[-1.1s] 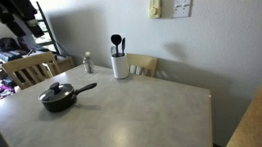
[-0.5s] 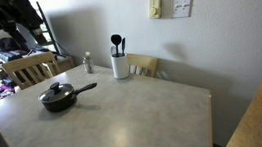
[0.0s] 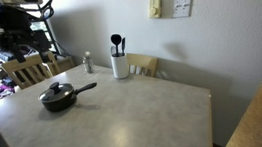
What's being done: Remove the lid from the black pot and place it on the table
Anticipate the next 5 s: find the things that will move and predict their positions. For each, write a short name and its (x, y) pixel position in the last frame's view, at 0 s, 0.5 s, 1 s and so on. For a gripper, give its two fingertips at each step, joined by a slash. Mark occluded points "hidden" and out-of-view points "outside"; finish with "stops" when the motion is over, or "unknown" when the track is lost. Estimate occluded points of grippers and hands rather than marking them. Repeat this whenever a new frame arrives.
glass lid with black knob: (56, 92) (56, 92) (56, 92) (56, 92) (56, 92) (56, 92) (56, 92) (55, 91) (53, 91) (55, 94) (60, 100)
robot gripper: (22, 62)/(47, 62) (24, 81)/(46, 71) (27, 82)/(47, 72) (34, 83)/(55, 81) (38, 84)/(58, 84) (42, 85)/(60, 84) (45, 86)/(62, 85) (47, 86)/(59, 85) (48, 86)/(56, 85) (52, 89)/(57, 88) (56, 95)/(62, 93)

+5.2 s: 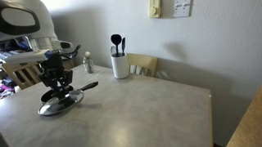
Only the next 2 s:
glass lid with black knob: (61, 102) (75, 114) (88, 125) (87, 129) (87, 133)
robot gripper: (58, 97)/(64, 95) (71, 109)/(77, 107) (83, 119)/(88, 118) (83, 122)/(89, 121) (83, 126)/(90, 124)

